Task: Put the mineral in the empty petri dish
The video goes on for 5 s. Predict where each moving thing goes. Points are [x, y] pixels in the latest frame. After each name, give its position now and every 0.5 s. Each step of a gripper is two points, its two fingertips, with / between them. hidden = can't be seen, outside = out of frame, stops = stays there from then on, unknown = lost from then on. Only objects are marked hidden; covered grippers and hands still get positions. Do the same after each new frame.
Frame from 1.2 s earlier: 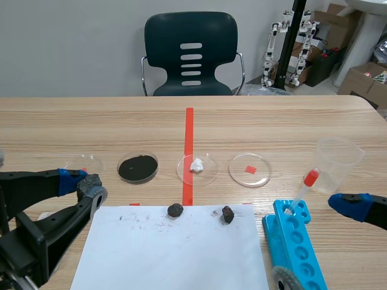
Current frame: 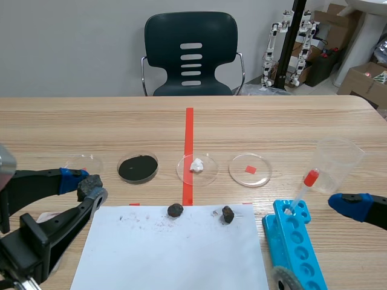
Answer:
dark mineral rock: [90, 187] [103, 169] [110, 158] hidden hidden hidden hidden [79, 169] stops
robot's left gripper: [87, 181]/[97, 189] [93, 174]/[102, 181] [105, 171]/[113, 173] [86, 164]/[94, 164] [79, 153]/[86, 152] [72, 156]/[79, 155] [74, 164]/[81, 164] [64, 165]/[91, 162] [54, 152]/[97, 148] stops

